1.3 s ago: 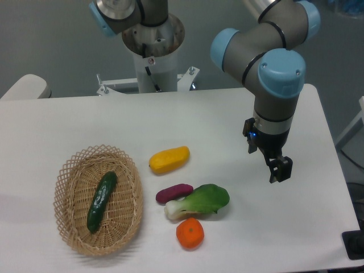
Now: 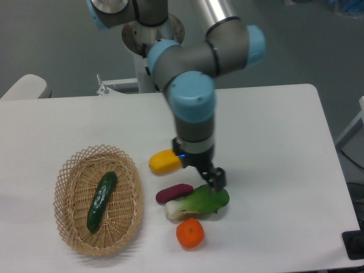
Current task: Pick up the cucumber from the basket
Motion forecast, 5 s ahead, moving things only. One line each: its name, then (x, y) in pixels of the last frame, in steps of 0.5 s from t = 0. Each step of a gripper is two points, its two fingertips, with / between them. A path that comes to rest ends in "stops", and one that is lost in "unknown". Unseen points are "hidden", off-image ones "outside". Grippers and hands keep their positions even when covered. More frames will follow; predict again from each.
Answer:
dark green cucumber: (102, 201) (102, 201) (102, 201) (102, 201) (102, 201) (102, 201) (99, 201) (100, 204) (121, 206) (170, 199) (207, 188)
gripper: (214, 191)/(189, 168) (163, 181)/(133, 170) (128, 186)/(100, 173) (115, 192)/(88, 180) (113, 198)/(87, 185) (113, 199)/(86, 186) (105, 198)/(95, 194) (102, 201)/(95, 196) (122, 204)/(114, 199) (189, 195)/(181, 189) (231, 185)/(222, 178)

